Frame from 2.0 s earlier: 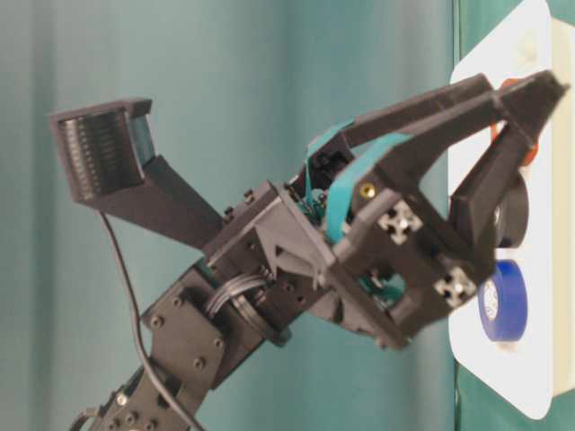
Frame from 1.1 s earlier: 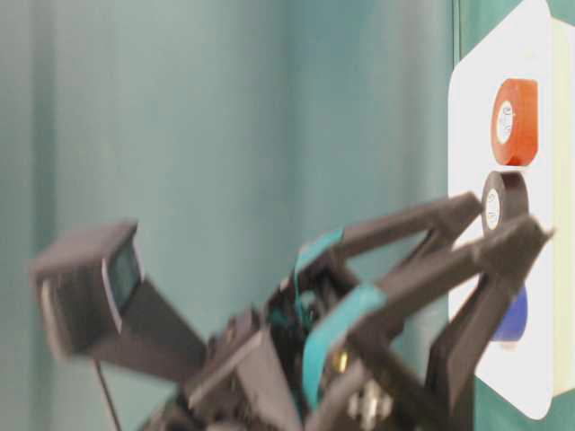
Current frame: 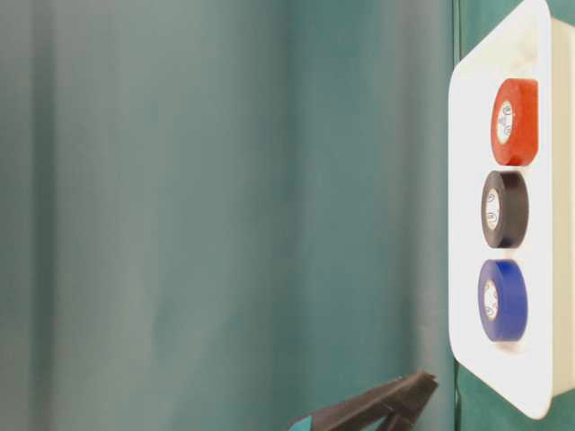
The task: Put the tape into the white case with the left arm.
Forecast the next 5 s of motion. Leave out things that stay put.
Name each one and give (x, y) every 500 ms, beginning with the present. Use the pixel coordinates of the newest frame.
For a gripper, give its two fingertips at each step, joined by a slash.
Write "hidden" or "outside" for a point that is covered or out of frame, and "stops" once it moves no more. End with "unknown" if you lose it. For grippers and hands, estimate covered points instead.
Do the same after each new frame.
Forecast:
robot's left gripper: (421, 383)/outside (436, 402)/outside outside outside outside outside outside outside outside outside outside

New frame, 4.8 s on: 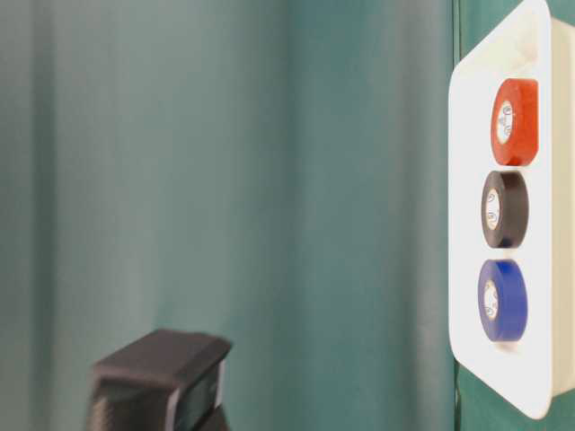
white tape roll: hidden (562, 391) (508, 360) (503, 340) (514, 324) (525, 309) (529, 303) stops
robot's left gripper: outside (539, 382)/(554, 391) (477, 350)/(487, 351) (475, 338)/(484, 335) (469, 313)/(477, 309) (456, 312)/(483, 299) (436, 321)/(462, 315) (416, 369)/(445, 390) outside outside outside

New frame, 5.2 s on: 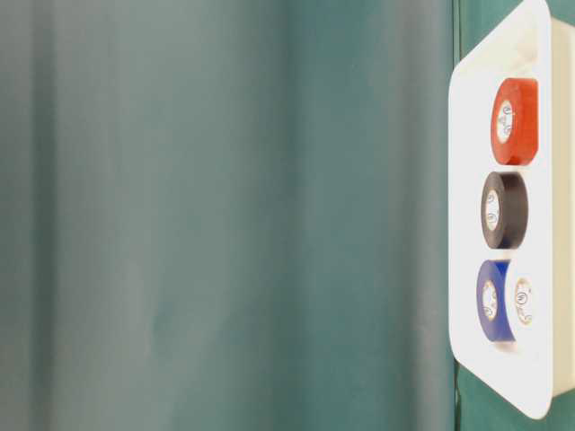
robot's left gripper: outside outside (514, 367)/outside (564, 286)/outside outside outside outside outside outside outside outside

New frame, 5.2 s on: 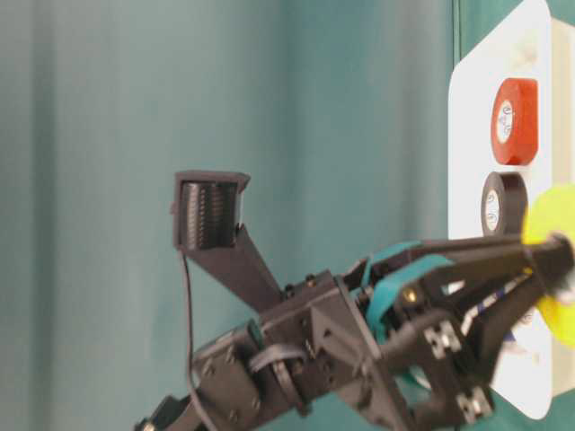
yellow tape roll: (566, 265) (539, 239) (511, 212) (504, 194) (527, 186) stops
robot's left gripper: (542, 239)/(561, 245) (499, 211)/(513, 212) (469, 190)/(482, 188) (449, 187)/(486, 182) (440, 207)/(486, 205) (411, 247)/(461, 261) (386, 304)/(430, 334) (383, 387)/outside outside outside outside

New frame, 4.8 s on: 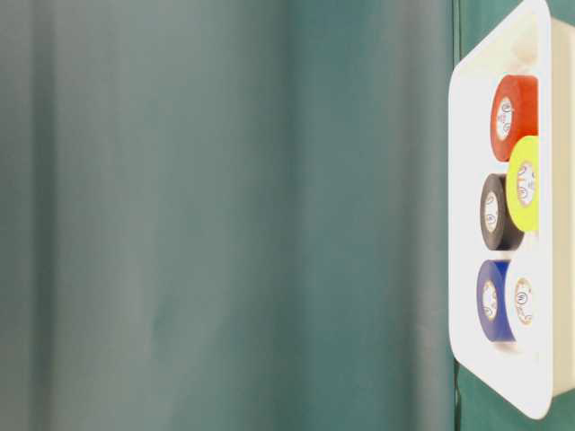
teal tape roll: hidden hidden hidden hidden hidden hidden hidden hidden hidden (546, 79) (482, 97)
robot's left gripper: outside (413, 404)/outside (428, 300)/(496, 364) (486, 203)/(573, 245) (556, 125)/outside outside outside outside outside (558, 70)/outside (464, 83)/(482, 81)

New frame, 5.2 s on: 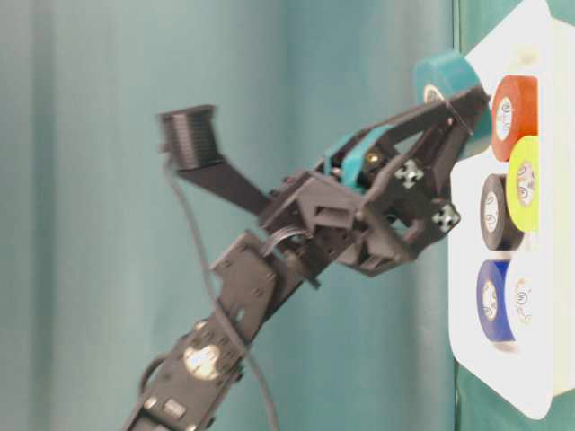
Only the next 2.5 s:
teal tape roll: (453, 106) (461, 107) (526, 87) stops
robot's left gripper: (453, 98)/(469, 95) (460, 97)/(476, 93) (449, 102)/(496, 90) (429, 134)/(472, 129) (411, 218)/(453, 232) (395, 323)/(430, 355)

